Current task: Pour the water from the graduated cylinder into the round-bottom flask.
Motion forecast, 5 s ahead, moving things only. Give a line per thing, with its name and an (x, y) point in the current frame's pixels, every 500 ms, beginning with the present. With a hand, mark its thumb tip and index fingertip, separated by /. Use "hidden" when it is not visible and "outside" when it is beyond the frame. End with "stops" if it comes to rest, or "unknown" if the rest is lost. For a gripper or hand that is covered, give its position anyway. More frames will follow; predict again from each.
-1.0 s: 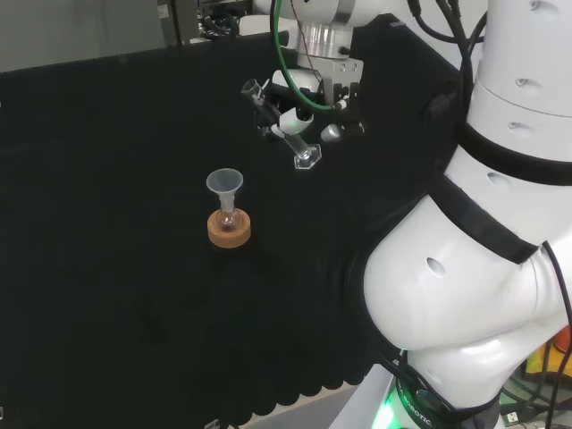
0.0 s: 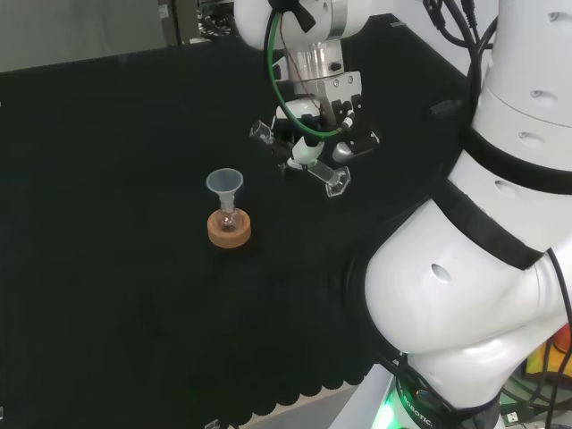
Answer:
clear graduated cylinder: (299, 157) (298, 166) (293, 170) (284, 173) (281, 174) (281, 174) (284, 173) (290, 171) (289, 168) (286, 165) (285, 164)
five-fingered robot hand: (286, 167)/(276, 145) (285, 177)/(274, 157) (281, 183)/(268, 163) (272, 185)/(258, 167) (270, 187)/(254, 170) (269, 187)/(252, 171) (273, 187)/(256, 172) (280, 186)/(262, 170) (279, 184)/(260, 169) (277, 182)/(256, 167) (277, 181)/(256, 166)

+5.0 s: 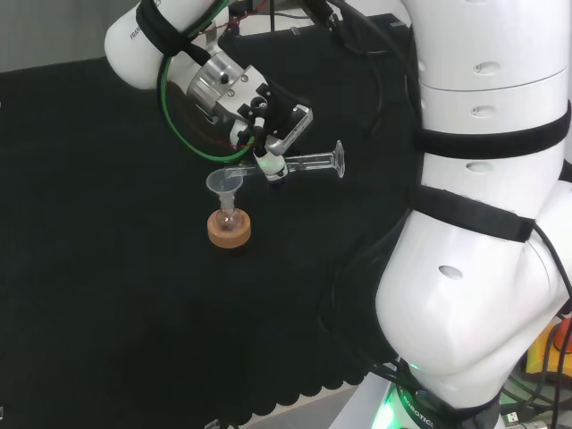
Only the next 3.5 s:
five-fingered robot hand: (277, 181)/(256, 166) (279, 180)/(257, 165) (281, 178)/(259, 164) (282, 176)/(260, 163) (282, 176)/(260, 163) (280, 174)/(259, 159) (278, 172)/(258, 155) (275, 170)/(256, 151)

